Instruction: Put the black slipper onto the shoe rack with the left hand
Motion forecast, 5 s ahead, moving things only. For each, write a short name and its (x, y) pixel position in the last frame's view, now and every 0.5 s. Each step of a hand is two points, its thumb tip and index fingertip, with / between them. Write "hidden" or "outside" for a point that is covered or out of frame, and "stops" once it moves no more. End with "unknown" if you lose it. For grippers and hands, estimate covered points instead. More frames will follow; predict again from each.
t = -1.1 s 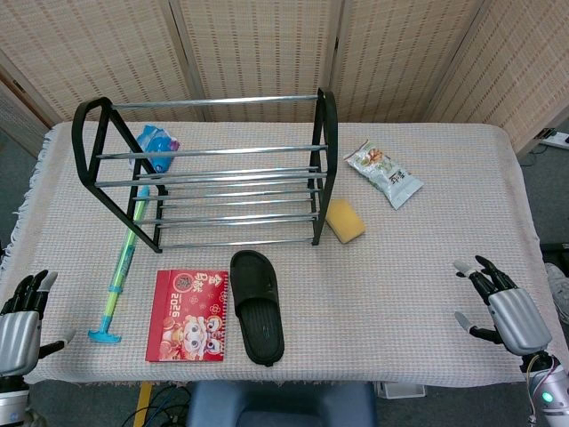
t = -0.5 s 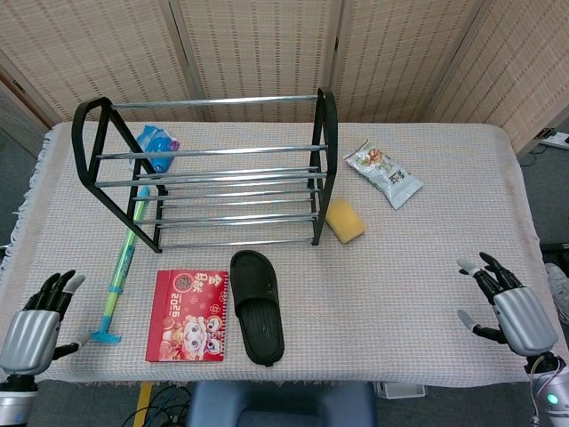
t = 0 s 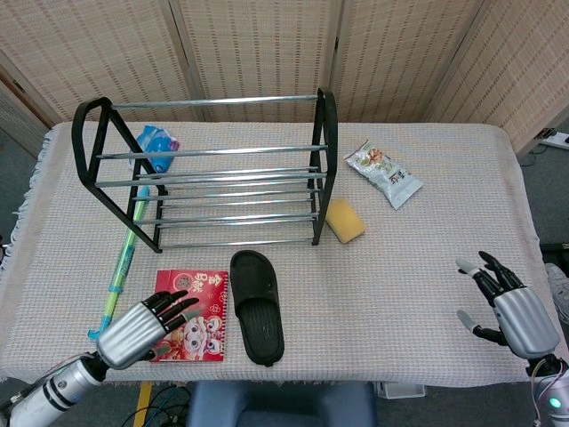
black slipper: (257, 307) (257, 307) (257, 307) (257, 307) (257, 308) (259, 312) (262, 303) (258, 276) (259, 244) (252, 230) (243, 223)
left robot hand: (169, 348)/(201, 311) (238, 352)/(266, 339) (260, 352)/(286, 344) (265, 350)/(290, 342) (266, 350)/(290, 345) (266, 352)/(289, 351) (267, 346)/(290, 346) (264, 324)/(288, 323) (269, 289)/(292, 287) (266, 271)/(289, 269) (257, 263)/(280, 257)
right robot hand: (458, 311)/(457, 260) (464, 313)/(464, 261) (469, 311)/(470, 260) (474, 311)/(477, 260) (480, 312)/(483, 260) (483, 312)/(488, 260) (481, 311)/(486, 259) (479, 311)/(484, 259) (486, 312)/(492, 260) stops

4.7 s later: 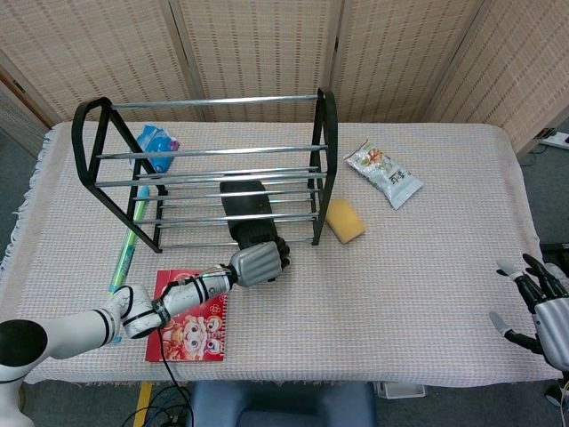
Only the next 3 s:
black slipper: (250, 226) (239, 222) stops
left robot hand: (264, 266)/(287, 264) (254, 262)/(277, 253) (248, 264)/(270, 257) (245, 264)/(266, 257) (246, 269)/(267, 261) (234, 288)/(258, 278) (164, 312)/(184, 273)

